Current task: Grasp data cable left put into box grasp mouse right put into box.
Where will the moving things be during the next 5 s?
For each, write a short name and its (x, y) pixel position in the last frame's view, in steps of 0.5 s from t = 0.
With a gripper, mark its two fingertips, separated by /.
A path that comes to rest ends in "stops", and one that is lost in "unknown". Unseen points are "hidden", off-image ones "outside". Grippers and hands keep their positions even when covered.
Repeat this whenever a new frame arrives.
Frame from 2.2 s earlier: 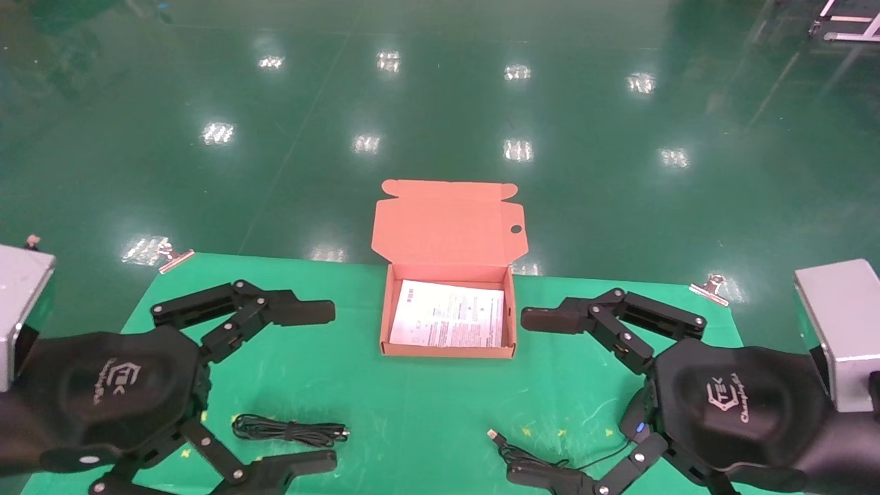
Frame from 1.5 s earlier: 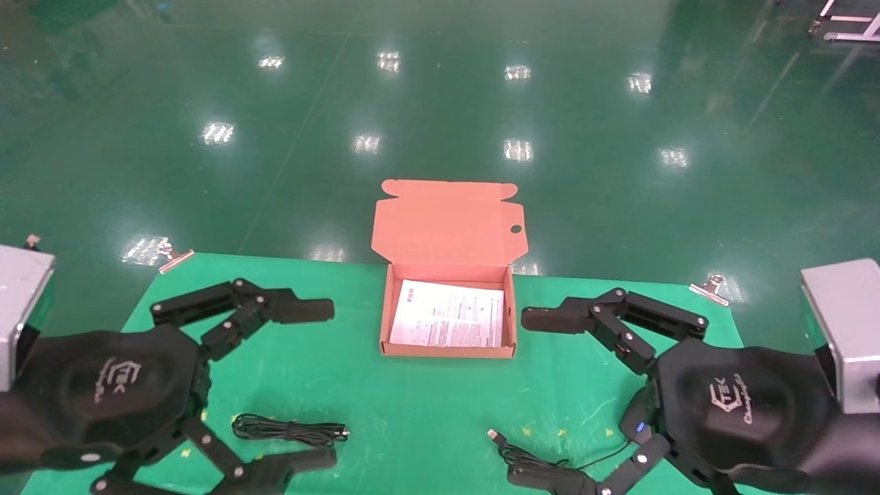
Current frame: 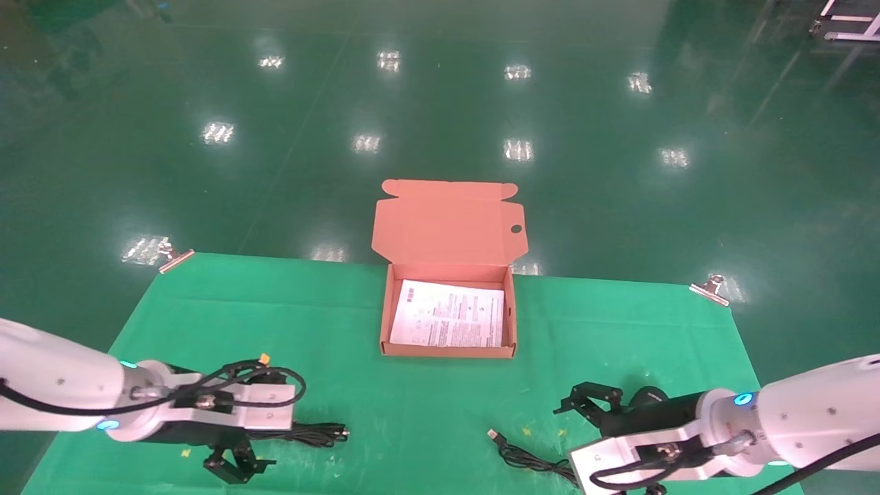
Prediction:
black bundled data cable: (290, 430) (290, 430) (290, 430) (290, 430) (290, 430) (292, 427) (285, 411) (283, 309) (323, 170) (332, 127) (306, 141)
black wired mouse: (642, 415) (642, 415) (642, 415) (642, 415) (642, 415) (642, 415) (637, 414) (579, 330) (516, 213) (483, 192) (459, 224)
robot's left gripper: (267, 469)/(279, 407) (272, 472)/(278, 414) (278, 463)/(278, 409) (276, 460)/(276, 408) (279, 455)/(278, 411) (281, 446)/(280, 422) (276, 426)/(276, 418) (277, 296)/(276, 290) (323, 152)/(322, 145) (327, 127)/(325, 121) (294, 149)/(293, 142)
robot's right gripper: (587, 493)/(561, 429) outside/(562, 441) outside/(554, 449) outside/(557, 442) (565, 494)/(557, 444) (560, 485)/(555, 456) (570, 440)/(570, 431) (584, 261)/(585, 256) (504, 92)/(506, 87) (469, 73)/(471, 68) (450, 126)/(452, 121)

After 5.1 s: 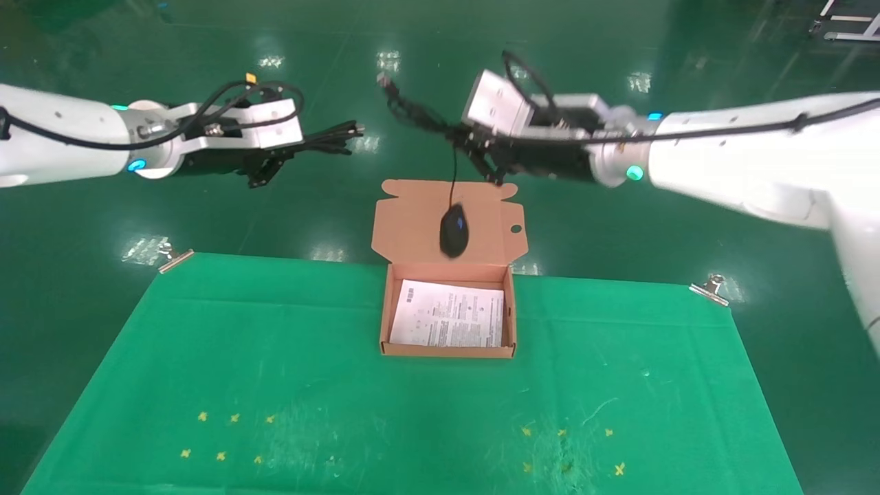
black bundled data cable: (301, 144) (282, 155) (263, 165) (257, 169) (260, 169) (263, 169) (323, 191) (384, 235) (428, 270) (444, 283) (446, 293)
black wired mouse: (454, 231) (443, 267) (432, 302) (429, 318) (432, 322) stops
robot's left gripper: (287, 155)/(286, 148) (246, 178)/(244, 172) (237, 183)/(236, 176) (237, 183)/(235, 176) (237, 183)/(235, 177) (242, 184)/(240, 177) (295, 200)/(293, 194) (377, 240)/(376, 235) (420, 277)/(420, 271) (433, 288)/(433, 283) (432, 288)/(431, 275)
robot's right gripper: (447, 140)/(448, 136) (419, 202)/(420, 198) (433, 253)/(435, 249) (452, 278)/(452, 275) (444, 279)/(444, 275) (446, 286)/(446, 280) (470, 273)/(472, 254) (540, 232)/(552, 188) (590, 225)/(609, 169) (598, 224)/(618, 166) (598, 223)/(618, 165)

